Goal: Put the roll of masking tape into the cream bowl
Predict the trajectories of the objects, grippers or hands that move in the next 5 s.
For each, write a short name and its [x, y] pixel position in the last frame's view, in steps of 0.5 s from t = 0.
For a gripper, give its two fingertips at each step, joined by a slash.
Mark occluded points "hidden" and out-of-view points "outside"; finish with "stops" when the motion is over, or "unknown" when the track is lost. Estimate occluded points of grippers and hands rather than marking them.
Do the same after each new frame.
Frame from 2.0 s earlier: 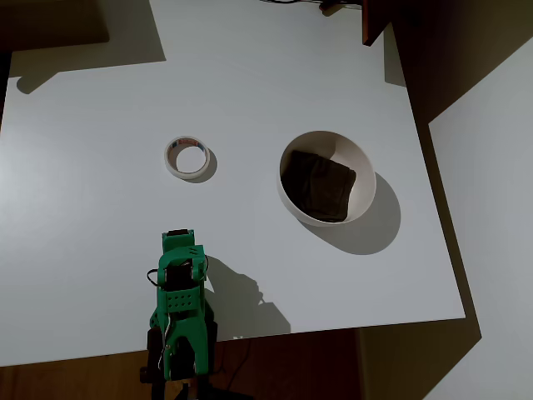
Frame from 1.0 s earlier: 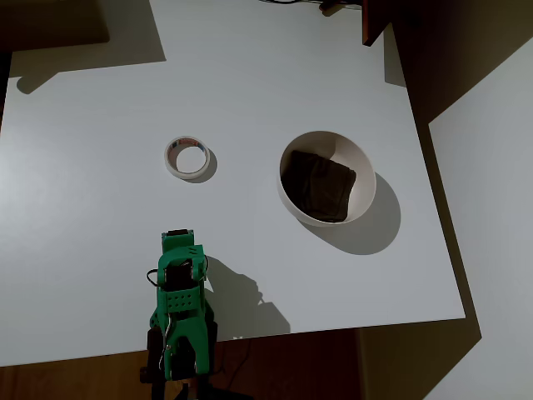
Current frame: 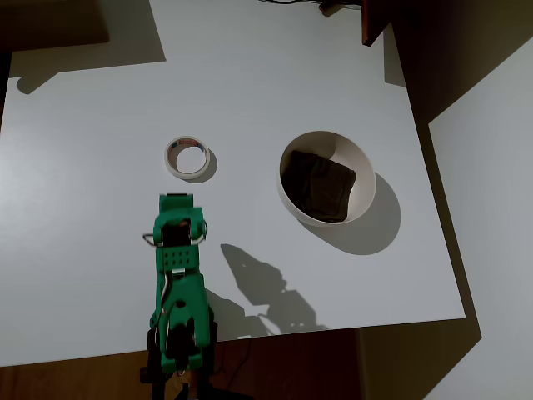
gripper: [179, 205]/[179, 205] [185, 167]/[185, 167] [193, 153]/[193, 153] [188, 154]/[190, 137] [178, 160]/[180, 146] [191, 158]/[193, 143] [200, 163]/[204, 148] [190, 171]/[194, 157] [185, 172]/[188, 160] stops

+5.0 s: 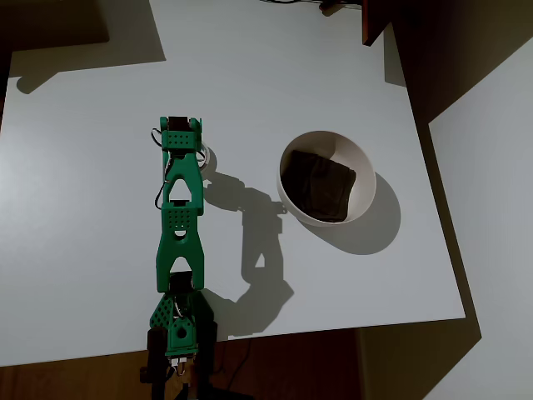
roll of masking tape: [187, 157] [187, 156] [187, 156] [187, 155] [187, 153] [187, 151] [185, 139] [183, 110] [237, 102] [304, 112] [345, 157]
gripper: [181, 171]/[184, 160] [179, 168]/[182, 156] [179, 171]/[183, 158] [180, 175]/[183, 163] [181, 175]/[184, 166] [181, 172]/[182, 170] [182, 161]/[183, 158] [180, 135]/[181, 131] [215, 114]/[216, 111] [295, 131]/[297, 129] [335, 179]/[337, 177]

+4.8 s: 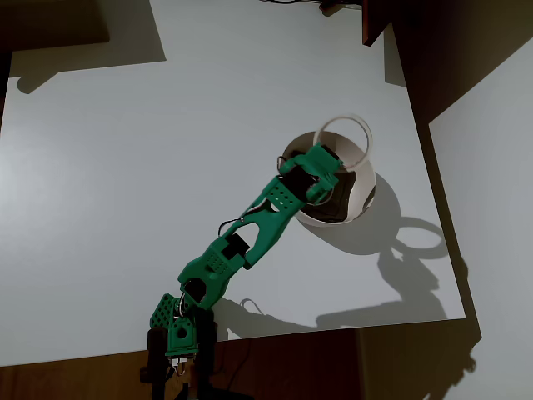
roll of masking tape: [343, 143] [349, 178] [331, 180] [321, 182] stops
gripper: [329, 161]/[331, 159] [335, 196]/[337, 193] [322, 191]/[324, 189] [319, 191]/[334, 175] [324, 183]/[324, 183] [292, 148]/[292, 148] [208, 130]/[208, 130] [165, 161]/[165, 161] [164, 183]/[164, 183] [176, 195]/[176, 195] [177, 216]/[177, 216]

